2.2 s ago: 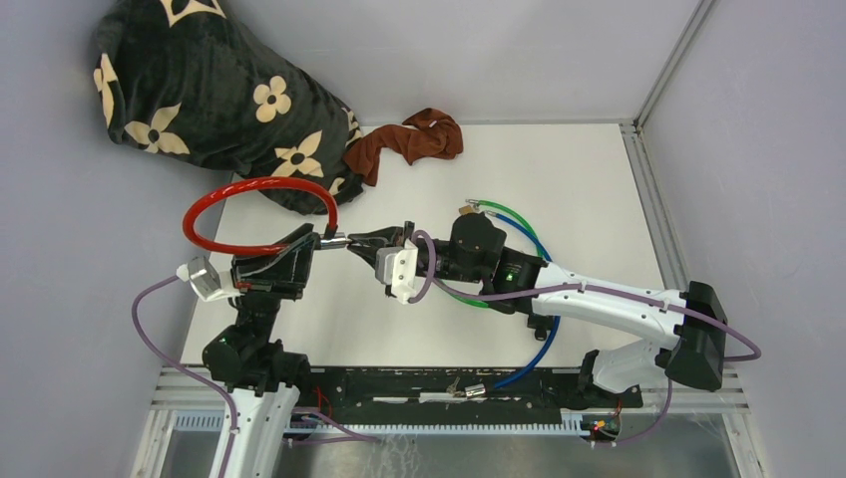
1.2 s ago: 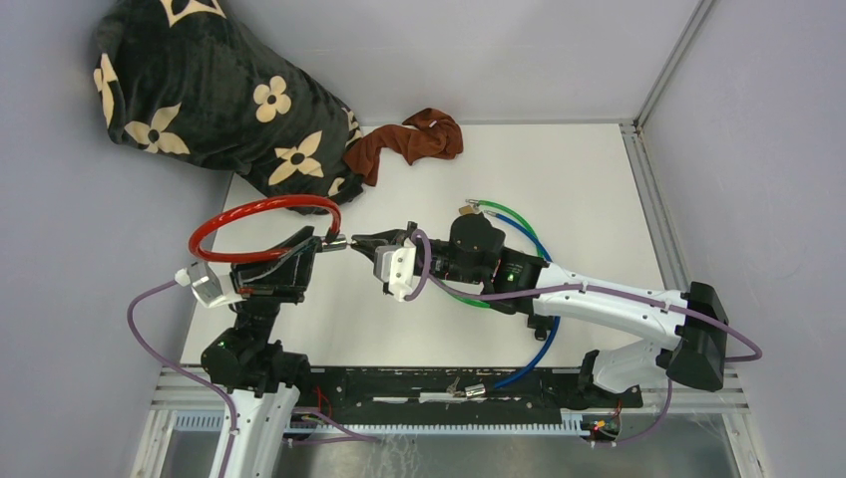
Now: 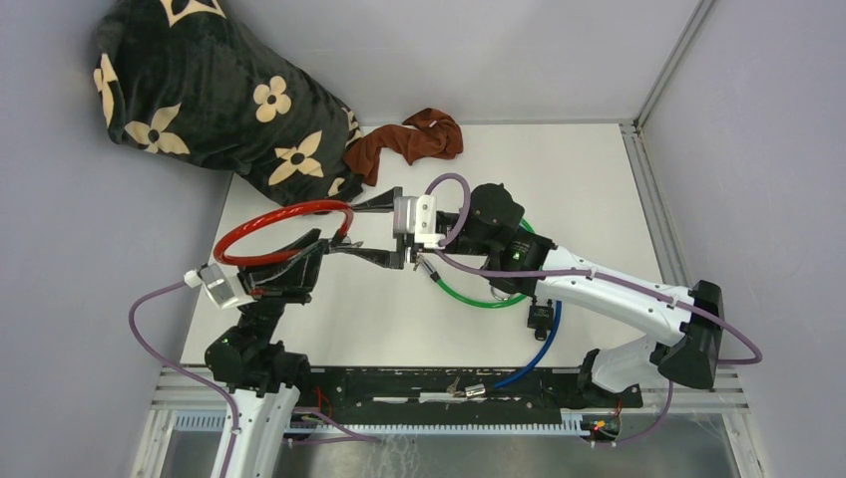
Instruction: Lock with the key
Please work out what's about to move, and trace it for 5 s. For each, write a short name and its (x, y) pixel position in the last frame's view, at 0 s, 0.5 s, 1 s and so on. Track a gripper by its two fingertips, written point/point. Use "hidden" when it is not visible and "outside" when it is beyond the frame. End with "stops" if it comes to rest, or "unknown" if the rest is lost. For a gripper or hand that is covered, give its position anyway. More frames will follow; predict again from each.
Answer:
red cable lock: (284, 234) (289, 243) (294, 239) (296, 238) (295, 237) (299, 234) (324, 234) (360, 259) (366, 293) (357, 312) (356, 313)
silver keys of red lock: (357, 247) (361, 249) (361, 249) (360, 248) (358, 248) (377, 253) (406, 257) (428, 253) (408, 266) (378, 292) (369, 315)
robot's left gripper: (319, 231)/(321, 234) (322, 234)/(324, 236) (323, 232)/(325, 235) (323, 232)/(325, 235) (322, 232)/(324, 234) (324, 232)/(326, 234) (321, 231)/(323, 233) (332, 257)/(334, 259) (331, 274)/(329, 306) (321, 283)/(309, 316) (326, 257)/(343, 294)
robot's right gripper: (338, 243)/(340, 208) (338, 216)/(338, 215) (360, 243)/(361, 201) (358, 252)/(358, 236) (354, 245)/(354, 239) (357, 246)/(357, 246) (414, 257)/(414, 257) (432, 249)/(432, 249) (426, 257)/(426, 257) (362, 293)/(362, 293) (373, 298)/(379, 281)

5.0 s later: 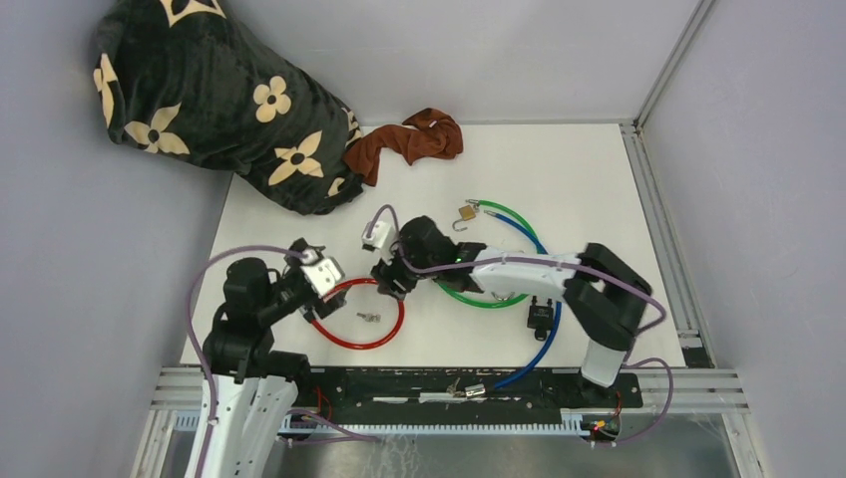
green cable lock: (485, 256) (485, 256) (478, 252) (460, 250) (451, 251) (438, 261) (417, 258) (407, 256) (408, 251) (410, 248) (402, 238)
silver keys of green lock: hidden (418, 261) (400, 261) (377, 254) (370, 258) hidden (353, 298) (352, 296) (353, 302) (363, 310) (364, 301)
small brass padlock: (465, 215) (465, 215) (470, 214) hidden hidden (452, 222) (450, 223) (448, 223) (448, 223) hidden hidden
robot's left gripper: (327, 250)/(350, 283) (336, 243)/(363, 258) (345, 245)/(365, 268) (406, 277)/(399, 312) (417, 265)/(411, 284) (408, 261)/(408, 267) (399, 257)/(402, 262) (397, 254)/(400, 260) (395, 256)/(398, 261) (378, 251)/(395, 283) (388, 250)/(390, 252)
robot's right gripper: (381, 288)/(390, 267) (455, 300)/(466, 278) (451, 292)/(451, 292) (428, 284)/(428, 284) (423, 284)/(423, 284) (436, 275)/(440, 251) (476, 240)/(496, 209) (453, 267)/(475, 240) (445, 221)/(446, 220) (451, 190)/(453, 187) (438, 194)/(439, 191)

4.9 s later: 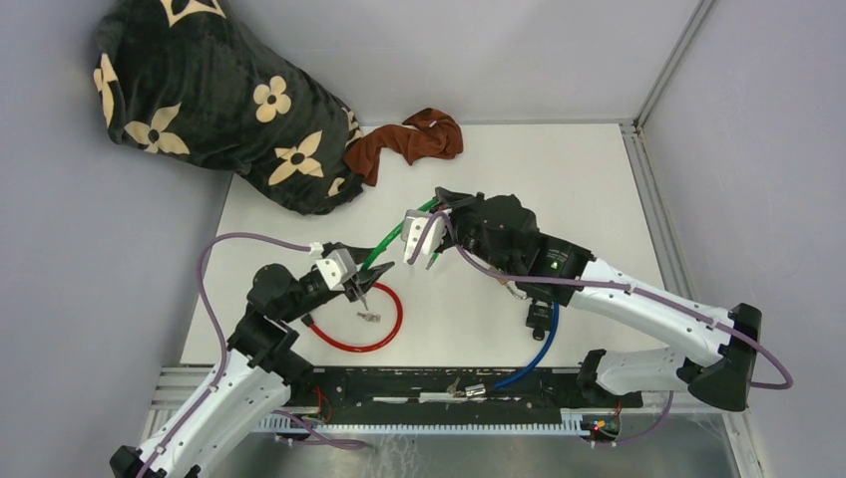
green cable lock: (402, 239) (404, 236) (397, 228) (393, 225) (402, 223) (414, 221) (414, 219) (411, 218) (368, 217) (299, 228) (278, 233)
silver keys of green lock: (364, 302) (365, 296) (362, 290) (363, 291) (388, 282) (416, 269) (417, 272) (412, 277) (400, 244) (369, 230) (361, 231)
robot's left gripper: (386, 248)/(394, 260) (386, 246)/(387, 248) (375, 240)/(377, 243) (375, 241)/(376, 243) (380, 262)/(383, 265) (385, 273)/(390, 280) (387, 262)/(400, 287) (392, 264)/(400, 279) (378, 240)/(380, 242) (319, 234)/(321, 235) (313, 237)/(314, 239)
robot's right gripper: (437, 192)/(438, 189) (443, 213)/(457, 186) (439, 242)/(458, 221) (437, 223)/(443, 218) (456, 186)/(458, 184) (460, 181)/(462, 179) (464, 171)/(466, 169) (462, 170)/(464, 168) (430, 183)/(432, 181) (348, 190)/(349, 186) (327, 198)/(328, 194)

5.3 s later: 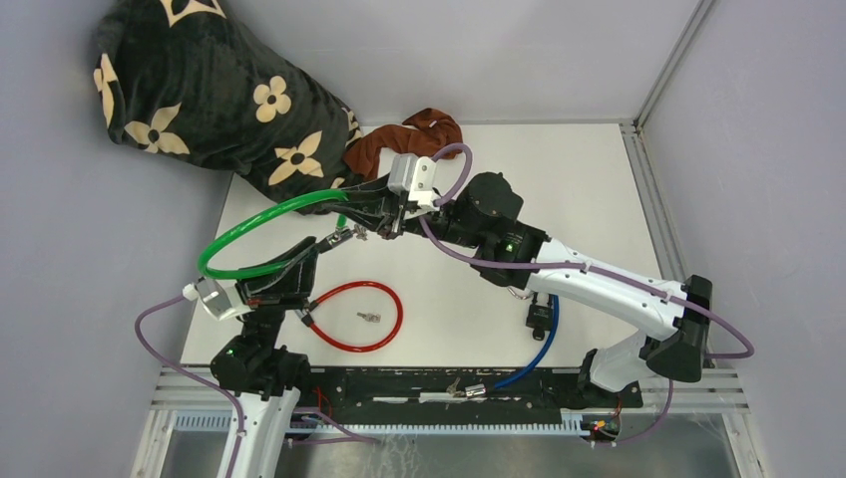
green cable lock: (274, 235) (268, 235) (258, 235) (245, 235) (252, 243) (252, 234) (251, 231) (250, 230) (259, 217) (281, 213) (267, 211)
silver keys of green lock: (361, 232) (362, 235) (351, 232) (343, 234) (350, 231) (354, 231) (352, 229) (354, 232) (361, 232) (374, 240) (411, 244)
robot's left gripper: (312, 237)/(313, 239) (308, 234)/(309, 236) (300, 229)/(302, 230) (296, 228)/(297, 229) (299, 232)/(300, 234) (300, 232)/(302, 233) (300, 232)/(302, 233) (300, 232)/(302, 233) (311, 229)/(312, 230) (321, 230)/(321, 231) (305, 225)/(306, 226)
robot's right gripper: (325, 198)/(326, 194) (320, 200)/(321, 196) (309, 208)/(310, 204) (307, 225)/(308, 214) (313, 255)/(312, 221) (351, 256)/(343, 216) (348, 236)/(343, 209) (347, 229)/(347, 229) (357, 232)/(357, 232) (372, 233)/(372, 233) (413, 240)/(413, 240)

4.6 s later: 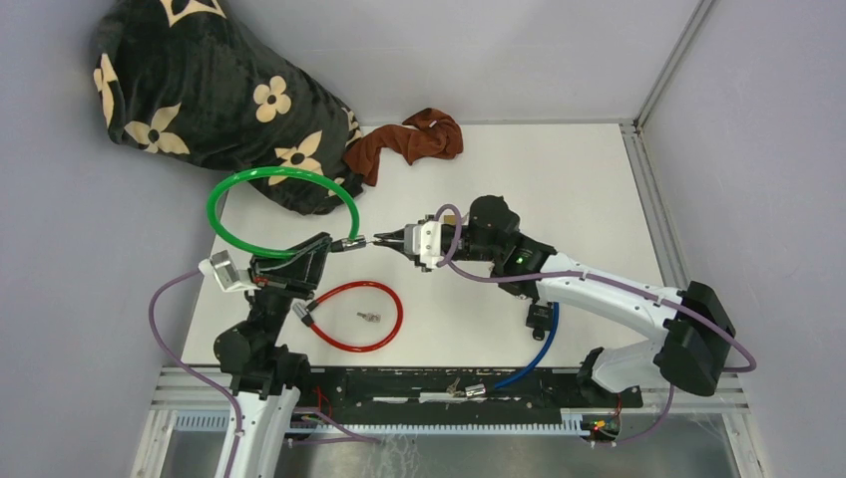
green cable lock: (284, 213) (264, 211) (358, 226) (379, 252) (387, 270) (389, 277) stops
silver keys of green lock: (375, 242) (416, 244) (452, 242) (461, 254) (434, 266) (384, 273) (385, 272) (385, 272) (385, 272) hidden hidden
blue cable lock: (524, 304) (524, 304) (524, 304) (524, 304) (524, 304) (524, 304) (524, 304) (524, 304) (524, 304) (507, 293) (496, 288)
silver keys of blue lock: (455, 390) (455, 390) (455, 390) (455, 390) (455, 390) (455, 390) (455, 390) (455, 390) (455, 390) (444, 393) (432, 396)
robot's left gripper: (323, 231)/(324, 232) (307, 225)/(309, 226) (329, 239)/(331, 241) (346, 243)/(347, 246) (346, 252)/(339, 283) (346, 259)/(339, 295) (360, 266)/(371, 302) (361, 265)/(374, 301) (364, 259)/(377, 282) (431, 283)/(442, 303) (513, 301)/(527, 330)
robot's right gripper: (377, 235)/(377, 235) (418, 240)/(418, 240) (453, 237)/(453, 237) (468, 252)/(468, 252) (434, 261)/(434, 261) (388, 270)/(393, 258) (493, 239)/(512, 223) (542, 264)/(560, 257) (547, 260)/(547, 260) (533, 234)/(533, 234) (525, 241)/(525, 241)

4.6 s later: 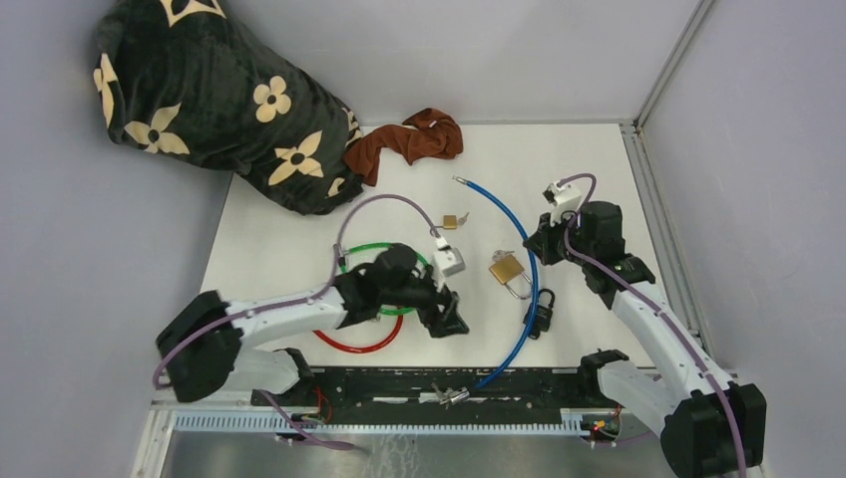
blue cable lock: (501, 289) (495, 288) (488, 286) (478, 295) (429, 274) (423, 272) (434, 269) (438, 271) (439, 276) (441, 268) (439, 261)
silver keys of blue lock: (440, 395) (430, 396) (419, 397) (396, 384) (373, 375) (373, 369) (383, 362) (376, 353) (362, 344) (358, 313) hidden
robot's left gripper: (457, 304)/(468, 328) (516, 300)/(530, 330) (522, 321)/(522, 321) (499, 324)/(499, 324) (456, 329)/(456, 329) (456, 329)/(456, 329) (468, 276)/(468, 276) (470, 276)/(470, 276) (445, 254)/(451, 277) (428, 264)/(432, 295) (436, 245)/(442, 277)
robot's right gripper: (528, 241)/(528, 241) (525, 239)/(525, 239) (524, 241)/(524, 241) (519, 234)/(534, 222) (519, 264)/(529, 227) (512, 259)/(518, 228) (481, 237)/(480, 206) (452, 244)/(450, 240) (465, 251)/(464, 248) (477, 246)/(476, 242) (481, 243)/(481, 239)

